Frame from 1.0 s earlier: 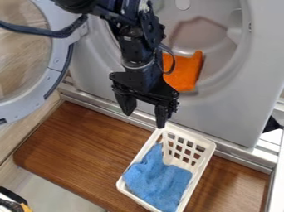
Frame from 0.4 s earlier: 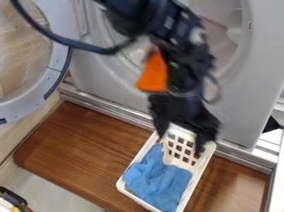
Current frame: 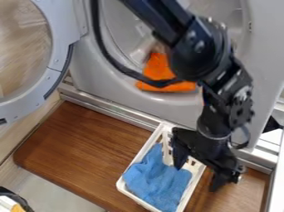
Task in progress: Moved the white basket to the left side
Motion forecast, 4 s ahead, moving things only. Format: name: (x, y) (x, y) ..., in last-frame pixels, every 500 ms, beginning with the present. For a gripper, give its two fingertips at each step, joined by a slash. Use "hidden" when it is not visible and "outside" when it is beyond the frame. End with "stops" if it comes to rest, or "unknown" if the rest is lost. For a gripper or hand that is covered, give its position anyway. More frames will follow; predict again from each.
white plastic basket: (166, 171) (166, 171) (165, 169) (153, 162) (114, 144) (95, 132) (84, 133) (82, 135) (84, 135)
blue cloth: (157, 181) (157, 181) (156, 179) (144, 167) (102, 146) (81, 133) (71, 135) (70, 139) (75, 141)
black robot gripper: (178, 169)/(213, 191) (176, 186)/(201, 204) (180, 189)/(193, 199) (172, 173)/(180, 183) (130, 145)/(137, 159) (105, 133)/(111, 145) (91, 137)/(100, 148) (88, 141)/(103, 153) (90, 137)/(113, 154)

